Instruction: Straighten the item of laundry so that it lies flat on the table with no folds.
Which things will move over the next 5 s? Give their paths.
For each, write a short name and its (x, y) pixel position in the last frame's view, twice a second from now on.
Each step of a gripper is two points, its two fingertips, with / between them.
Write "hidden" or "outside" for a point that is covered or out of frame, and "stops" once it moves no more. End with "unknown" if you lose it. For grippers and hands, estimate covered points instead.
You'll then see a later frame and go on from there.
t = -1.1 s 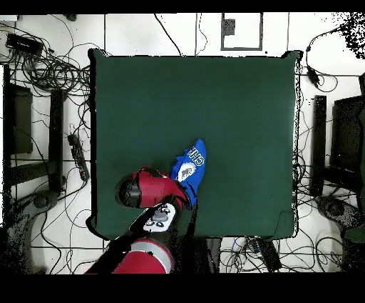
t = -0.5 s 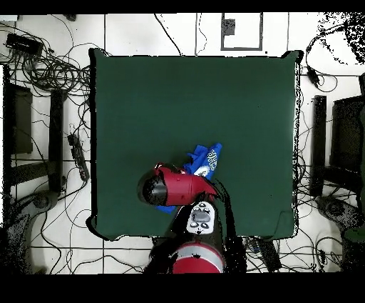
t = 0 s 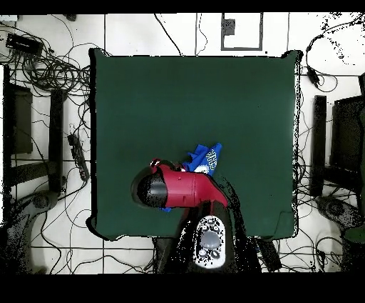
blue printed shirt: (190, 177) (190, 177) (190, 177) (191, 177) (193, 176) (207, 180) stops
gripper: (171, 163)/(182, 166) (168, 165)/(180, 169) (165, 169)/(176, 171) (167, 165)/(177, 166) (177, 167)/(187, 168) (200, 172)/(210, 174) (212, 171)/(223, 173) (212, 167)/(222, 170) (211, 156)/(221, 159) (208, 151)/(217, 154) (207, 156)/(217, 160)

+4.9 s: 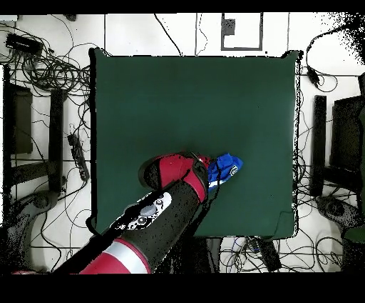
blue printed shirt: (206, 179) (206, 179) (206, 179) (207, 180) (208, 182) (209, 183) (208, 183) (210, 190) (217, 193) (231, 174) (236, 149)
gripper: (207, 156)/(217, 159) (207, 158)/(216, 162) (209, 161)/(218, 164) (211, 172)/(220, 176) (214, 182)/(222, 186) (215, 183)/(222, 185) (217, 184)/(217, 184) (212, 193)/(212, 193) (216, 204)/(216, 204) (237, 180)/(237, 180) (242, 158)/(243, 158)

